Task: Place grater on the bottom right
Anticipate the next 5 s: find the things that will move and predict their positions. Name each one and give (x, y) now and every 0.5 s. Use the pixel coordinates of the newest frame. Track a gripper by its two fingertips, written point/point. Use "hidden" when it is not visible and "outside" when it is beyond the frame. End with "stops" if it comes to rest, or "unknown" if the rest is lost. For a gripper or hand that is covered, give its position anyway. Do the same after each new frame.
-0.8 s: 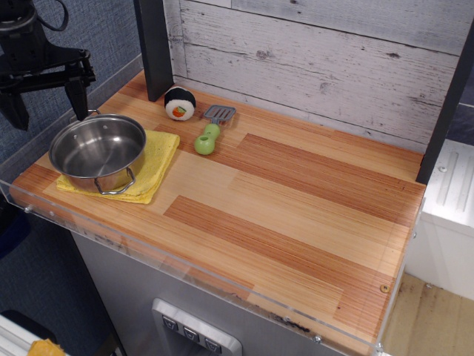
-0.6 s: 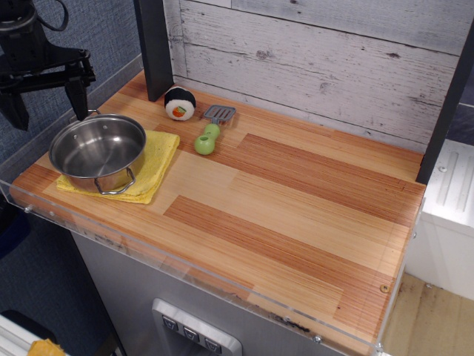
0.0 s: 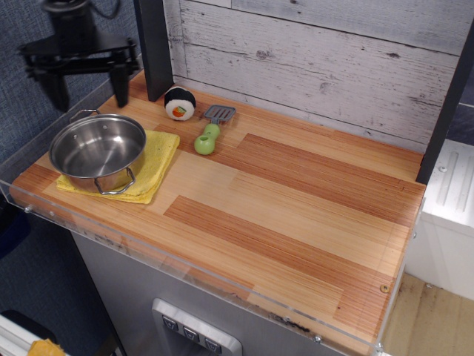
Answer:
green-handled gray spatula: (214, 129) (214, 129) (214, 129) (214, 129) (214, 129) (213, 107) (213, 86) (222, 82) (233, 135) (260, 200) (283, 243)
black robot gripper: (64, 111)/(122, 106) (116, 104)/(171, 104) (142, 117)/(188, 118) (167, 130)/(204, 132) (193, 144)/(220, 146) (191, 125)/(219, 127) (189, 107)/(219, 108) (193, 108)/(225, 109) (195, 159)/(227, 167) (217, 218)/(247, 233) (241, 255)/(269, 275)

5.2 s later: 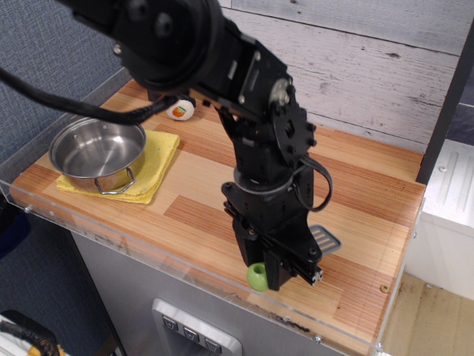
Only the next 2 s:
green-handled gray spatula: (291, 258) (302, 263) (301, 272) stops
black robot gripper: (250, 268)/(276, 289) (261, 270)/(287, 294) (253, 268)/(291, 305) (245, 238)/(286, 275) (237, 208)/(282, 244)

